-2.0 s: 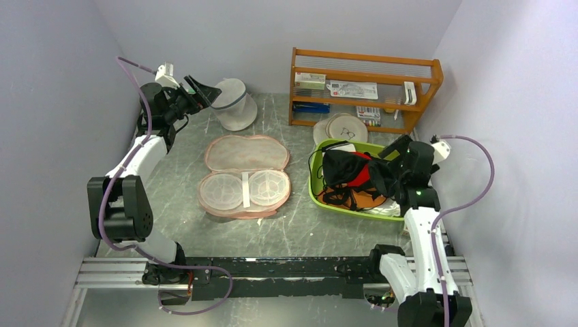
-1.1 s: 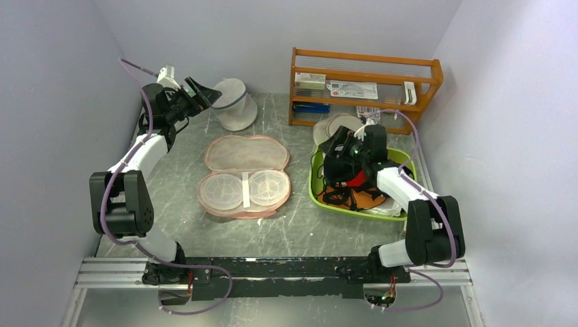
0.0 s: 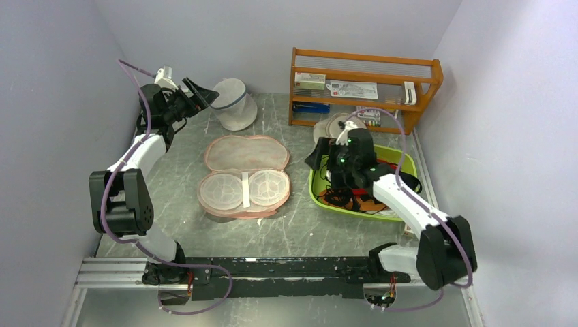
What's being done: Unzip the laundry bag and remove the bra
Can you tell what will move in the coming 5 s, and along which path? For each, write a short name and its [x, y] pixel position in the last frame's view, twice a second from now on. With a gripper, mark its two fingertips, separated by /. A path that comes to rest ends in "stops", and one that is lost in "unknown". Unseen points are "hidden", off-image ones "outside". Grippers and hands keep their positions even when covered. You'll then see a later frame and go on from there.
robot's left gripper: [206, 102]/[219, 94] [206, 102]/[220, 95] [208, 103]/[221, 95] [217, 103]/[232, 97] [214, 104]/[229, 98] [215, 104]/[231, 99] [217, 104]/[232, 99] [219, 104]/[234, 99] [218, 103]/[234, 98] [218, 101]/[234, 97] [214, 98]/[230, 94]
robot's right gripper: [306, 160]/[326, 161] [262, 151]/[282, 145] [270, 156]/[291, 148] [289, 151]/[303, 148] [296, 152]/[303, 150] [300, 142]/[301, 142] [341, 162]/[342, 162] [364, 177]/[368, 179] [336, 159]/[358, 162] [275, 145]/[293, 137] [251, 140]/[267, 130]

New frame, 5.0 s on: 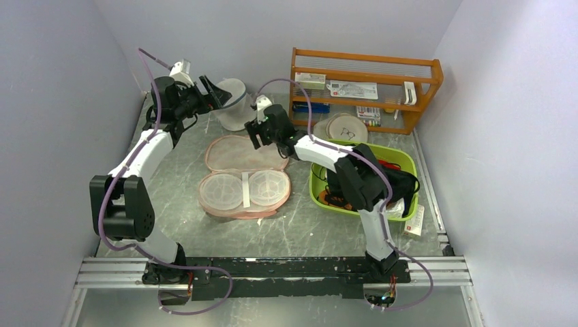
pink patterned mesh laundry bag: [245, 176] [245, 176] [245, 176] [245, 173] [238, 187] [244, 194] stops
robot's left gripper: [214, 99]/[230, 95] [206, 90]/[223, 86] [205, 89]/[221, 85] [194, 87]/[210, 82] [191, 88]/[206, 83] [193, 89]/[209, 84] [198, 93]/[215, 89] [198, 94]/[215, 90] [209, 94]/[225, 91] [237, 97]/[255, 101] [189, 84]/[219, 96]
robot's right gripper: [251, 138]/[267, 129] [248, 144]/[264, 134] [249, 143]/[253, 140] [248, 134]/[249, 134] [237, 174]/[237, 173] [253, 203]/[257, 197] [248, 205]/[264, 190] [248, 214]/[252, 211] [251, 187]/[271, 177] [336, 143]/[363, 145] [390, 142]/[423, 145]

